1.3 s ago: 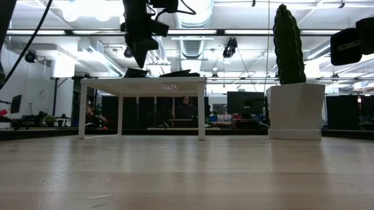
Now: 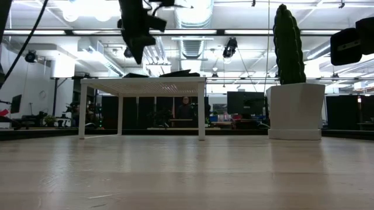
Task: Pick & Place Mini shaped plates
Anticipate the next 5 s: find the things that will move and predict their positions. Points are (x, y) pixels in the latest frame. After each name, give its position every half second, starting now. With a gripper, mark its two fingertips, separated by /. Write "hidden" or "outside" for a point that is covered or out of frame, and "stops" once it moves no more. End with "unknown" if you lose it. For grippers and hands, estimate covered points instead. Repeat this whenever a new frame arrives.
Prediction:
robot's left gripper: (139, 63)/(139, 63) (161, 32)/(161, 32) (136, 32)/(136, 32) (103, 37)/(103, 37) (81, 38)/(81, 38) (78, 40)/(78, 40) (79, 50)/(79, 50) stops

